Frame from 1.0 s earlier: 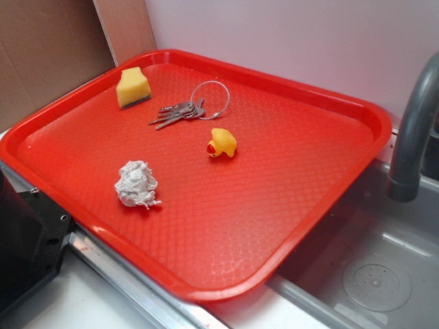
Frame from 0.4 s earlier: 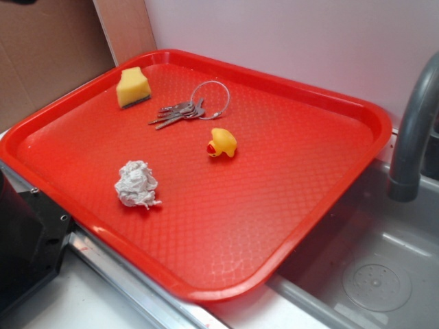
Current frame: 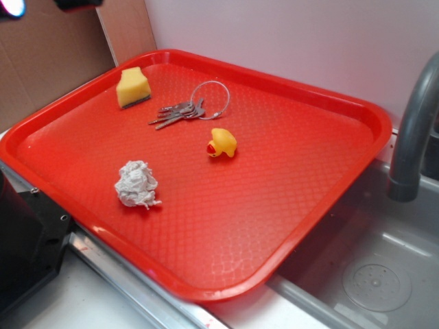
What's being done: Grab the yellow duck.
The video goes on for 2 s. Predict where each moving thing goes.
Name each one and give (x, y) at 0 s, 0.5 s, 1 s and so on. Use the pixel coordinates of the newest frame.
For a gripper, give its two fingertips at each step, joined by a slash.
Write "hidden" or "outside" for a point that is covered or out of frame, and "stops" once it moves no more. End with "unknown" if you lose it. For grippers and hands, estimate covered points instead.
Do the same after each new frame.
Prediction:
robot's right gripper: (27, 22)/(89, 12) (107, 62)/(171, 51) (167, 115)/(226, 111) (187, 147)/(242, 149) (199, 151)/(247, 152)

